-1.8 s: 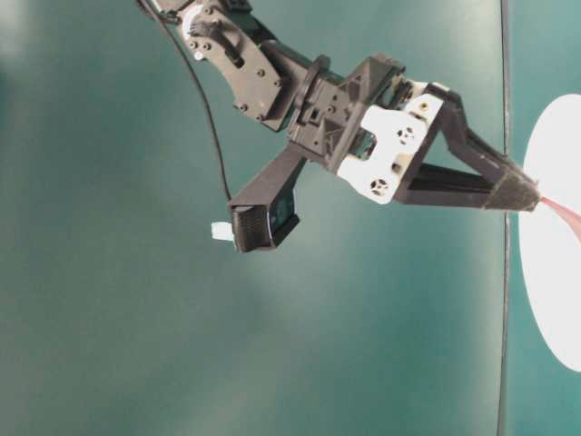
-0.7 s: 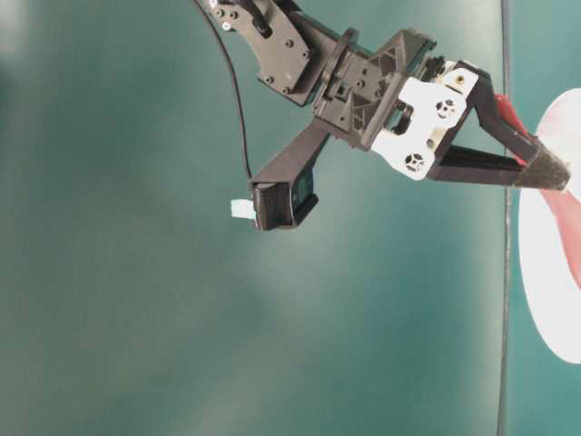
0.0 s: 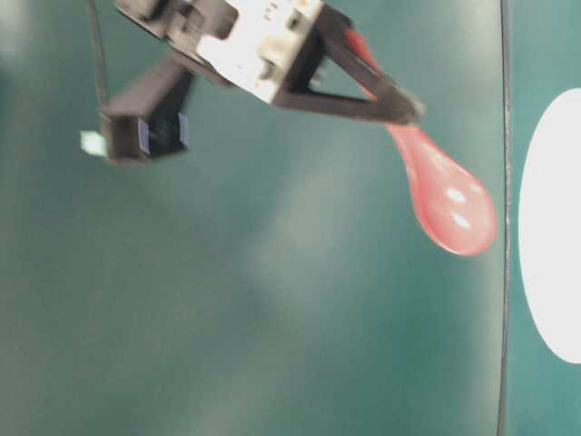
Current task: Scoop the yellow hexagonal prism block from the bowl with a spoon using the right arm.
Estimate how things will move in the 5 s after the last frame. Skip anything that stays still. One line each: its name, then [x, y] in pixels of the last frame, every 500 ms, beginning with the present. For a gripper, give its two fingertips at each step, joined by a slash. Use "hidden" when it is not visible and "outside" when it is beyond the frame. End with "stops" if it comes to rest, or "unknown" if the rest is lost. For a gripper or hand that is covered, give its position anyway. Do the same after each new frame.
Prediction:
red plastic spoon: [438, 180] [482, 83] hidden hidden hidden hidden hidden hidden hidden hidden hidden
robot's right gripper: [390, 120]/[395, 117] outside outside outside outside outside outside outside outside outside outside

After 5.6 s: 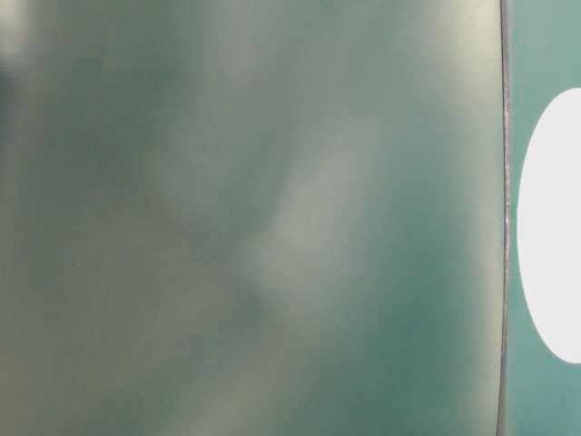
red plastic spoon: hidden hidden [482, 76] [474, 110] [506, 138] [508, 139] [526, 136] [539, 128] [547, 123] [555, 160] [551, 189]
robot's right gripper: outside outside outside/[407, 13] [397, 67]/[397, 89] [431, 102]/[432, 112] [418, 111]/[422, 115] [457, 115]/[457, 119] [485, 114]/[482, 118] [505, 119]/[499, 121] [524, 163]/[515, 161] [517, 198]/[506, 193]

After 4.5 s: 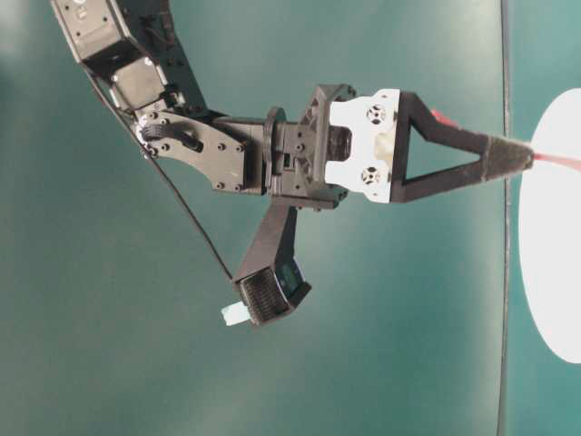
red plastic spoon: [555, 160] [551, 189] [550, 200] [549, 200] [550, 195] [552, 195] [549, 218] [516, 230] [446, 221] [376, 211] [318, 205]
yellow hexagonal block: hidden hidden hidden hidden hidden hidden [557, 283] [511, 278] [437, 264] [362, 250] [310, 231]
robot's right gripper: [524, 164]/[515, 162] [517, 198]/[506, 193] [512, 216]/[501, 209] [519, 223]/[507, 214] [527, 206]/[513, 197] [520, 194]/[507, 185] [498, 189]/[486, 182] [484, 185]/[472, 179] [443, 164]/[432, 162] [343, 142]/[336, 148] [288, 136]/[287, 144]

